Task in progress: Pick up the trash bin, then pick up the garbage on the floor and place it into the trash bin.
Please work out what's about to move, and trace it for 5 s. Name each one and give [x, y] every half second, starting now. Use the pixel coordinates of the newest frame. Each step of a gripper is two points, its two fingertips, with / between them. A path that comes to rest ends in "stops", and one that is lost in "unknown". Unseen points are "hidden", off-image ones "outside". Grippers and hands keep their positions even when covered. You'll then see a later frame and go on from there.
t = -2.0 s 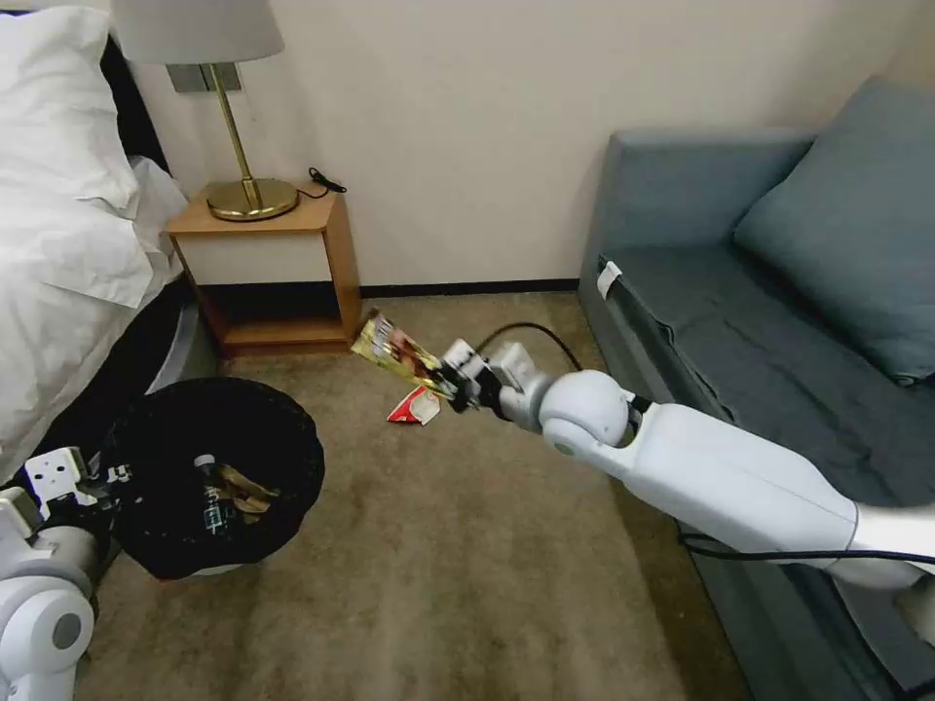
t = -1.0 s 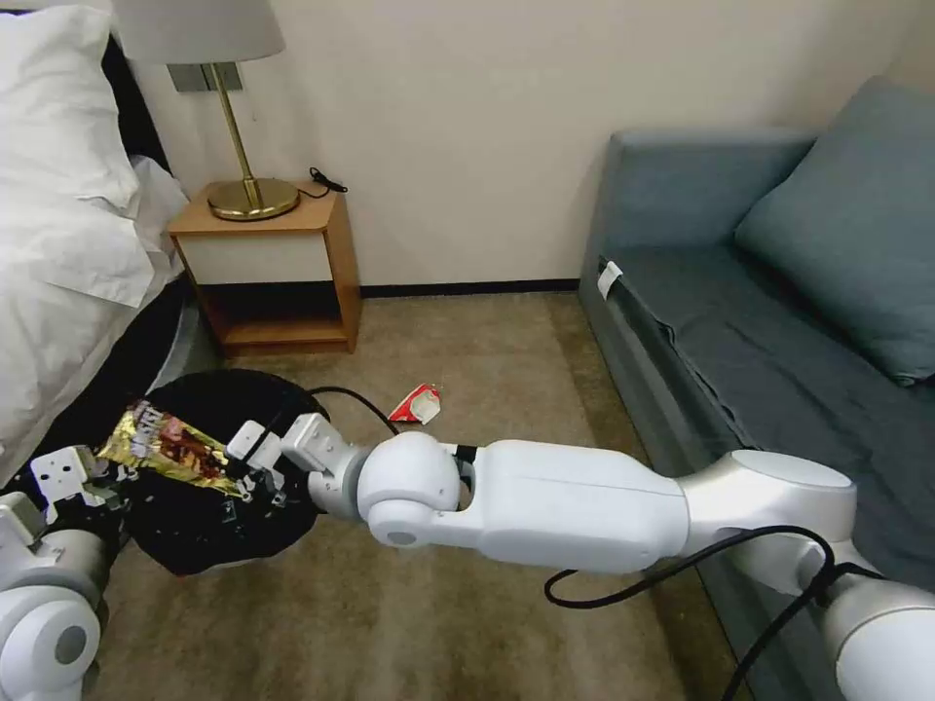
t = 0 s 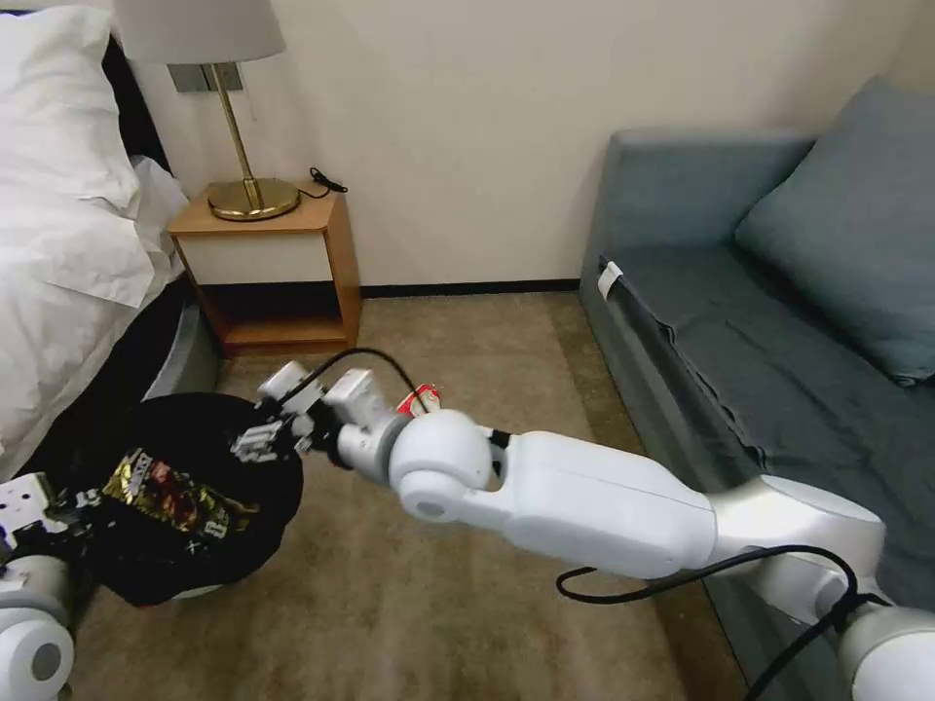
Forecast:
trash bin with black liner: [187, 498] [178, 501] [171, 499] [165, 500] [162, 498] [160, 496] [171, 497] [175, 492] [172, 488] [165, 497] [164, 502]
gold snack wrapper: [171, 497] [163, 499] [157, 498] [151, 498] [150, 496] [149, 494] [158, 494] [162, 489] [159, 487] [151, 494] [149, 498]
red and white wrapper: [416, 406] [416, 406] [416, 406] [415, 425] [413, 457] [411, 489] [409, 517] stops
robot's left gripper: [87, 486]/[91, 485] [85, 495]/[88, 494] [76, 500]/[79, 498] [55, 500]/[58, 498] [56, 498]/[59, 496] [58, 497]/[62, 495] [68, 495]/[71, 494] [73, 490]/[76, 488] [75, 482]/[78, 480] [64, 494]/[67, 493] [67, 499]/[70, 497]
robot's right gripper: [275, 381]/[222, 429] [393, 362]/[338, 402] [409, 381]/[356, 427] [402, 387]/[349, 434] [402, 389]/[350, 436] [400, 391]/[348, 438] [399, 399]/[348, 446] [393, 435]/[343, 482] [385, 453]/[332, 487] [411, 493]/[359, 507] [445, 517]/[397, 528]

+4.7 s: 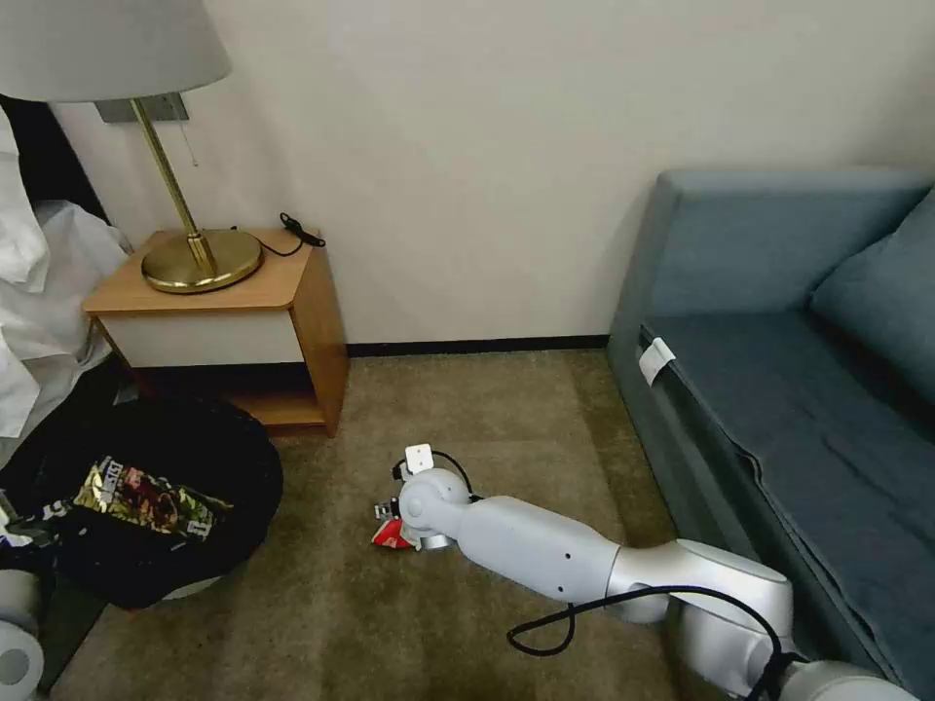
trash bin with black liner: [161, 502] [166, 502] [171, 502] [176, 502] [179, 502] [179, 502] [179, 501] [186, 503] [201, 502] [235, 494] [252, 490]
gold snack wrapper: [146, 498] [151, 499] [157, 499] [161, 499] [162, 499] [164, 499] [165, 499] [170, 502] [188, 500] [222, 492] [239, 490]
red and white wrapper: [409, 523] [409, 523] [409, 523] [409, 523] [412, 522] [413, 529] [410, 543] [427, 529] [430, 487] [455, 374] [319, 390]
robot's left gripper: [60, 498]/[64, 496] [70, 500]/[73, 499] [74, 489]/[77, 487] [75, 500]/[78, 498] [79, 499]/[82, 497] [80, 501]/[83, 499] [81, 499]/[84, 497] [85, 503]/[88, 501] [107, 498]/[110, 496] [153, 486]/[156, 485] [172, 481]/[174, 479]
robot's right gripper: [432, 499]/[383, 509] [437, 519]/[389, 530] [429, 503]/[381, 514] [435, 515]/[389, 529] [449, 504]/[411, 516] [434, 507]/[415, 515] [406, 518]/[406, 518] [416, 513]/[416, 513] [428, 466]/[428, 466] [469, 343]/[469, 343] [349, 334]/[348, 334]

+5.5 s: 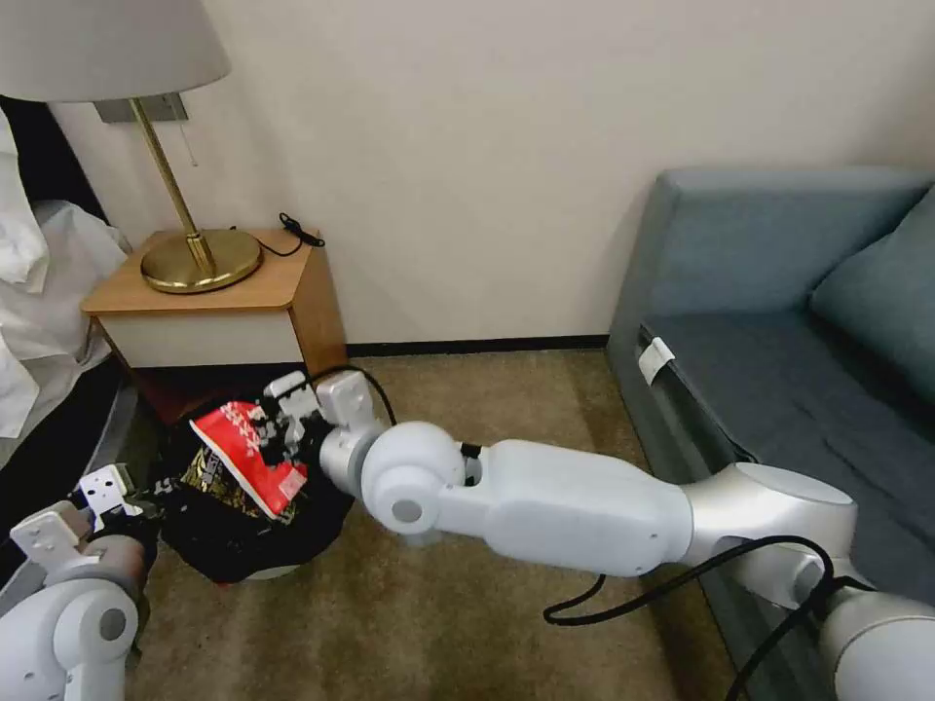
trash bin with black liner: [254, 486] [253, 483] [251, 486] [249, 487] [247, 483] [255, 480] [265, 476] [275, 473] [281, 474] stops
gold snack wrapper: [238, 485] [237, 482] [233, 485] [229, 487] [225, 481] [233, 479] [243, 477] [253, 475] [256, 473] stops
red and white wrapper: [251, 457] [264, 473] [267, 485] [268, 493] [264, 489] [273, 486] [284, 486] [295, 485] [300, 486] stops
robot's left gripper: [170, 476]/[173, 475] [172, 473]/[174, 472] [171, 475]/[174, 474] [162, 478]/[165, 477] [157, 473]/[159, 471] [167, 470]/[169, 469] [171, 467]/[174, 466] [189, 461]/[192, 459] [188, 458]/[191, 457] [196, 455]/[199, 454] [199, 454]/[202, 453]
robot's right gripper: [255, 415]/[254, 415] [267, 445]/[267, 445] [280, 436]/[252, 453] [302, 387]/[237, 419] [377, 282]/[313, 305] [484, 247]/[422, 268] [561, 247]/[493, 265] [663, 280]/[584, 291] [675, 315]/[594, 321] [680, 349]/[598, 349] [668, 376]/[587, 377]

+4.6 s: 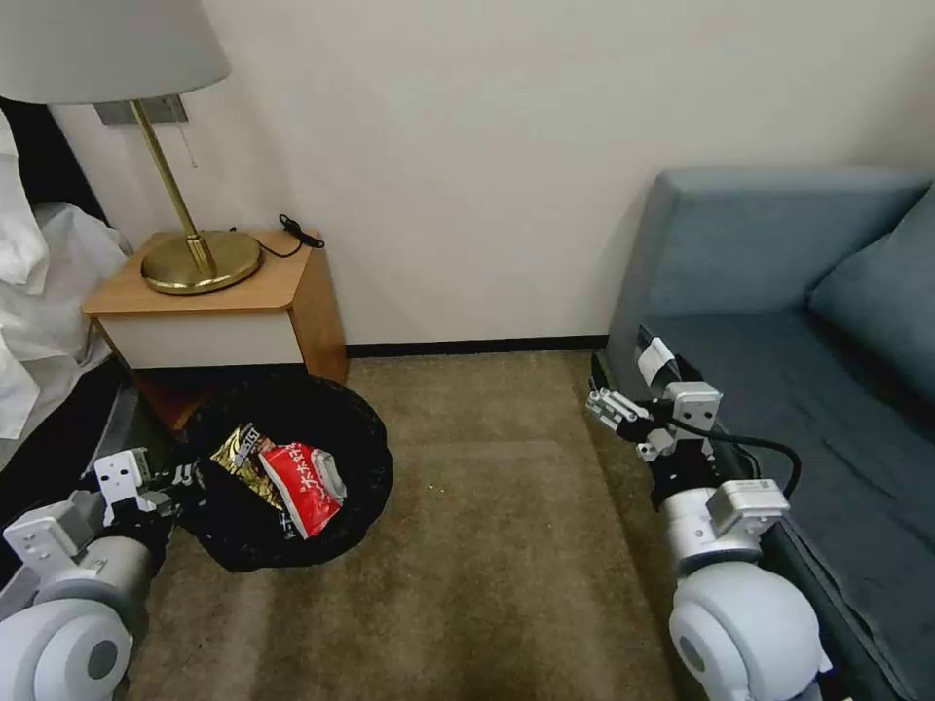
trash bin with black liner: [285, 472] [287, 472] [288, 472] [288, 472] [288, 472] [288, 470] [290, 479] [298, 505] [308, 533] stops
gold snack wrapper: [259, 470] [261, 469] [263, 469] [263, 469] [263, 469] [263, 468] [266, 478] [276, 505] [291, 532] [302, 537] [311, 537]
red and white wrapper: [302, 486] [305, 486] [307, 486] [307, 486] [307, 486] [307, 484] [310, 492] [317, 513] [326, 535] [332, 540] [336, 540]
robot's left gripper: [196, 453]/[199, 452] [200, 454]/[202, 453] [202, 453]/[204, 452] [198, 455]/[201, 454] [198, 453]/[201, 452] [198, 453]/[201, 452] [200, 451]/[203, 450] [233, 500]/[235, 499] [244, 533]/[246, 532] [215, 523]/[241, 511] [175, 499]/[237, 476]
robot's right gripper: [675, 360]/[594, 360] [668, 377]/[587, 377] [668, 379]/[588, 379] [662, 381]/[583, 382] [662, 383]/[583, 384] stops

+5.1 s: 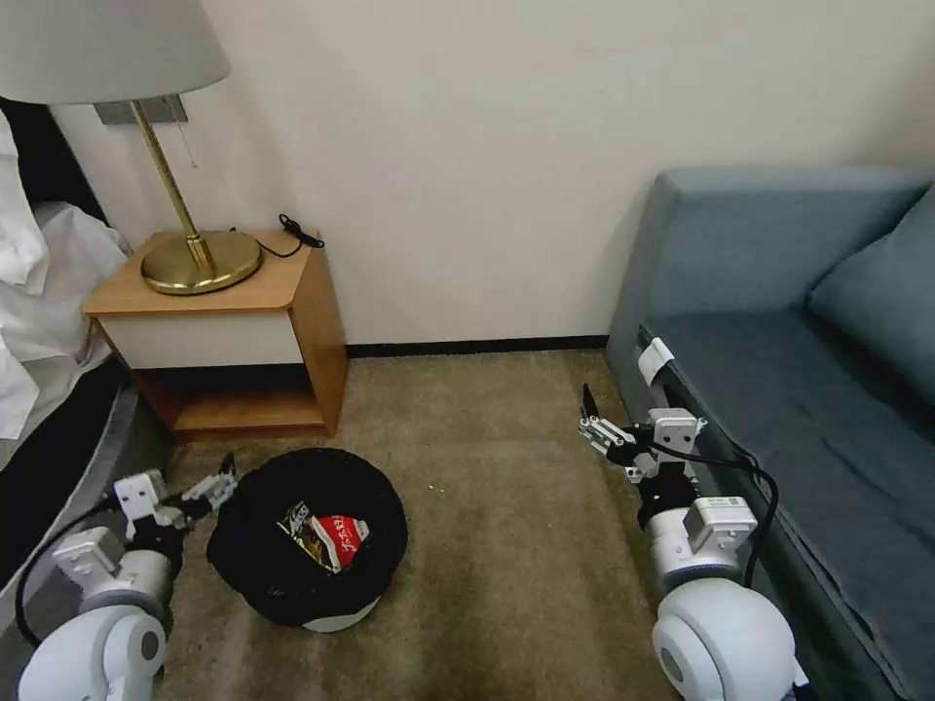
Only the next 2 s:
robot's left gripper: [166, 483]/[232, 461] [140, 423]/[222, 412] [132, 421]/[220, 411] [150, 430]/[235, 420] [160, 433]/[242, 423]
robot's right gripper: [664, 388]/[586, 388] [670, 389]/[592, 385] [674, 384]/[595, 378] [685, 386]/[604, 379] [690, 388]/[608, 380]

